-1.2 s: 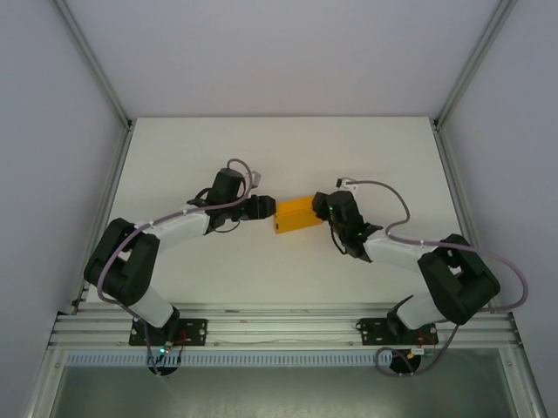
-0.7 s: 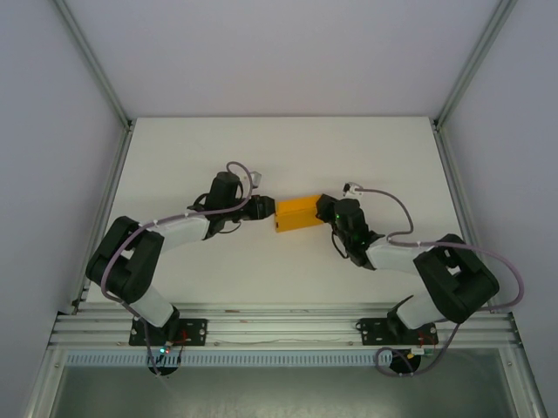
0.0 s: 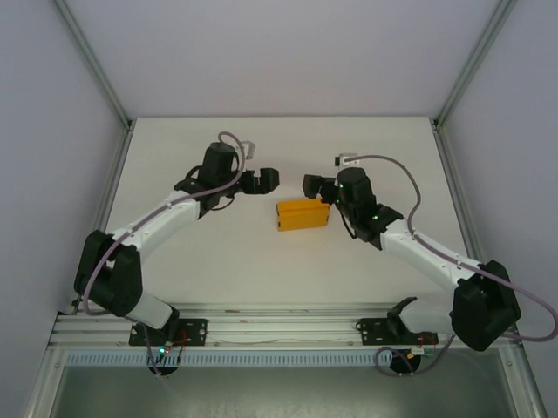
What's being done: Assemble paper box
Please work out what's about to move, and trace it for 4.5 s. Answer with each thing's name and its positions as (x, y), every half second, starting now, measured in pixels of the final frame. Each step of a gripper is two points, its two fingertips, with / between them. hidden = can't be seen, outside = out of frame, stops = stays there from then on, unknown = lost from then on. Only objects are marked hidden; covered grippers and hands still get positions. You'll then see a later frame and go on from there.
orange paper box: (303, 214) (303, 214) (302, 214) (302, 210) (302, 202) stops
robot's left gripper: (254, 175)/(279, 177) (235, 192)/(261, 193) (216, 205)/(245, 205) (209, 207)/(239, 207) (207, 207)/(237, 207) (205, 210)/(235, 210) (204, 209)/(234, 209) (155, 197)/(186, 187) (153, 204)/(184, 196) (159, 194)/(190, 190)
robot's right gripper: (305, 180)/(335, 173) (296, 209)/(302, 176) (301, 224)/(295, 196) (296, 216)/(293, 199) (292, 199)/(291, 187) (296, 208)/(291, 185) (298, 221)/(293, 191) (352, 182)/(384, 171) (376, 200)/(406, 203) (379, 188)/(410, 192)

